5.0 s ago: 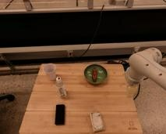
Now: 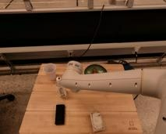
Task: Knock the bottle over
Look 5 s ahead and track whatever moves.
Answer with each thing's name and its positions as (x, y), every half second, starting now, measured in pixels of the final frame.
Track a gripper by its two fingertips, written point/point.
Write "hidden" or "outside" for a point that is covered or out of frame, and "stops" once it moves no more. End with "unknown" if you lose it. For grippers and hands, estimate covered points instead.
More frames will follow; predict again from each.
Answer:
robot's right gripper: (78, 95)/(72, 87) (72, 93)/(71, 92) (70, 94)/(70, 94) (70, 96)/(70, 95) (70, 96)/(69, 95) (69, 96)/(68, 95) (68, 96)/(68, 95) (68, 96)/(67, 95) (66, 95)/(66, 94) (65, 95)/(64, 94) (64, 94)/(63, 94)

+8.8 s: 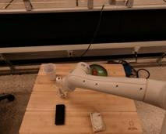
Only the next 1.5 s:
small clear bottle with white cap: (61, 88) (60, 84) (59, 78) (58, 75)
robot's right gripper: (62, 91)/(62, 90) (61, 88)/(60, 87) (57, 86)/(56, 85) (57, 86)/(56, 86)

